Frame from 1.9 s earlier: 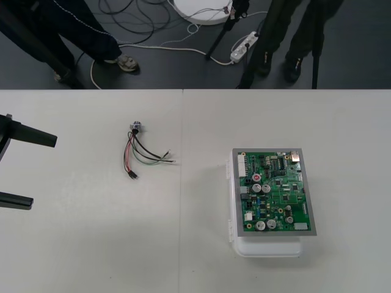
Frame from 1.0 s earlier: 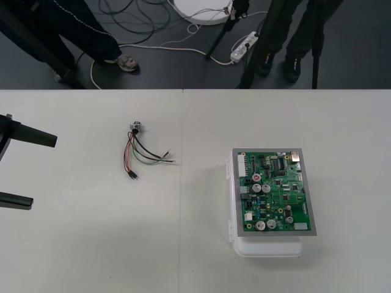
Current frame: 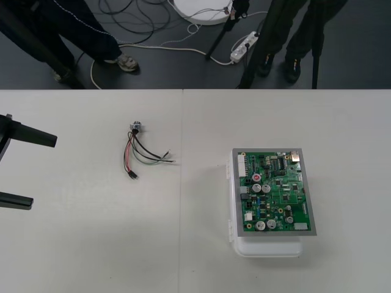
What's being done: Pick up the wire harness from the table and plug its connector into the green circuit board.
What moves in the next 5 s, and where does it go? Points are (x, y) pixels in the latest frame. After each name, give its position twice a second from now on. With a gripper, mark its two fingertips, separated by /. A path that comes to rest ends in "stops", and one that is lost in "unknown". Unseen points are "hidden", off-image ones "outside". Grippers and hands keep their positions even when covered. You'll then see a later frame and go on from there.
robot's left gripper: (28, 202)/(52, 148) (30, 214)/(52, 162) (28, 208)/(47, 159) (34, 197)/(50, 152) (53, 175)/(74, 137) (60, 144)/(88, 115) (67, 129)/(97, 105) (80, 107)/(112, 93) (92, 103)/(124, 91) (97, 107)/(128, 101) (110, 113)/(141, 107)
robot's right gripper: outside outside outside outside outside/(388, 148) outside/(373, 160) (364, 212)/(353, 160) (346, 210)/(339, 158) (340, 207)/(334, 160) (341, 192)/(333, 146) (342, 191)/(333, 143)

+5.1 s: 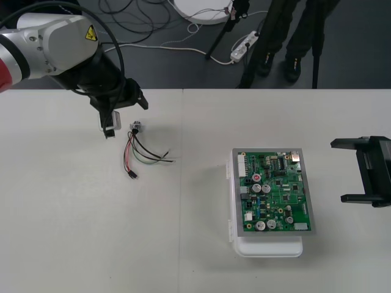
robot's left gripper: (112, 116)/(142, 111) (116, 123)/(145, 119) (119, 126)/(148, 121) (123, 124)/(152, 119) (118, 126)/(147, 124) (117, 125)/(146, 124) (119, 127)/(148, 127) (118, 131)/(147, 131) (119, 130)/(147, 129) (122, 129)/(144, 129) (126, 130)/(136, 130)

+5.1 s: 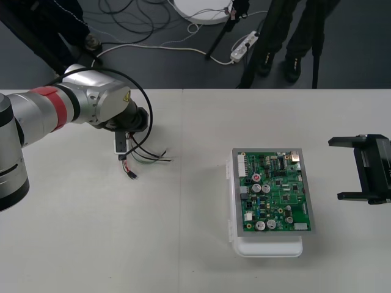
multicolored wire harness: (142, 150) (142, 150) (140, 149) (134, 145) (124, 146) (113, 146) (104, 149) (99, 156) (96, 159) (117, 150) (144, 139)
robot's left gripper: (126, 130)/(136, 130) (125, 130)/(135, 130) (121, 131)/(132, 130) (113, 127)/(124, 124) (104, 129)/(114, 124) (88, 133)/(98, 126) (77, 144)/(88, 134) (71, 158)/(81, 147) (67, 168)/(76, 155) (80, 171)/(87, 156) (115, 169)/(120, 153)

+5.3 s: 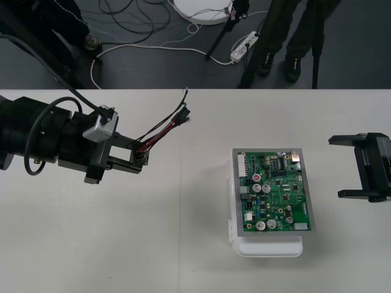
multicolored wire harness: (160, 132) (183, 132) (197, 173) (222, 195) (228, 192) (230, 187) (230, 184) (230, 183) stops
robot's left gripper: (137, 170)/(141, 155) (168, 181)/(169, 166) (179, 226)/(180, 207) (205, 255)/(205, 236) (215, 255)/(214, 236) (217, 250)/(216, 232) (217, 249)/(216, 231) (217, 248)/(216, 230) (218, 245)/(217, 227) stops
robot's right gripper: (339, 187)/(330, 140) (339, 187)/(330, 141) (339, 187)/(330, 141) (339, 187)/(330, 141) (340, 174)/(331, 128) (332, 158)/(319, 114) (303, 156)/(282, 114) (282, 154)/(257, 109) (270, 156)/(237, 110) (268, 156)/(228, 109) (270, 158)/(225, 111)

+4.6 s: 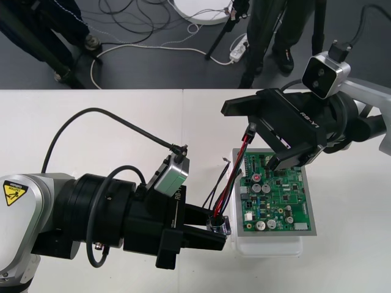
multicolored wire harness: (230, 181) (230, 181) (230, 181) (230, 181) (231, 181) (234, 179) (239, 175) (256, 174) (280, 183) (297, 177) (277, 159)
robot's left gripper: (218, 245)/(217, 227) (219, 245)/(217, 227) (219, 245)/(218, 228) (219, 245)/(218, 228) (219, 245)/(218, 228) (221, 248)/(218, 220) (224, 254)/(218, 206) (219, 226)/(210, 184) (195, 190)/(187, 150) (176, 155)/(175, 113) (191, 144)/(194, 103)
robot's right gripper: (269, 157)/(226, 109) (270, 158)/(225, 111) (273, 158)/(225, 110) (273, 157)/(226, 110) (251, 134)/(245, 128) (263, 130)/(257, 124) (271, 133)/(265, 127) (287, 136)/(281, 130) (321, 152)/(314, 146) (363, 143)/(355, 135) (320, 134)/(317, 127)

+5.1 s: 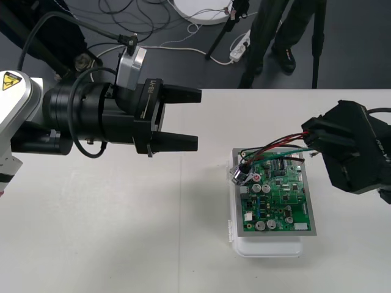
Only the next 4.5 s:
multicolored wire harness: (271, 156) (257, 151) (244, 150) (235, 147) (226, 143) (217, 140) (211, 142) (204, 144) (201, 145) (201, 142)
robot's left gripper: (195, 146)/(199, 103) (198, 152)/(205, 101) (204, 164)/(212, 113) (204, 163)/(212, 112) (203, 161)/(213, 110) (203, 161)/(213, 109) (203, 161)/(213, 109) (203, 158)/(213, 106) (202, 157)/(213, 105) (205, 145)/(211, 115)
robot's right gripper: (310, 133)/(308, 126) (289, 136)/(289, 128) (267, 137)/(268, 130) (252, 132)/(253, 125) (243, 133)/(245, 126) (226, 124)/(228, 117) (215, 119)/(217, 111) (207, 129)/(209, 121) stops

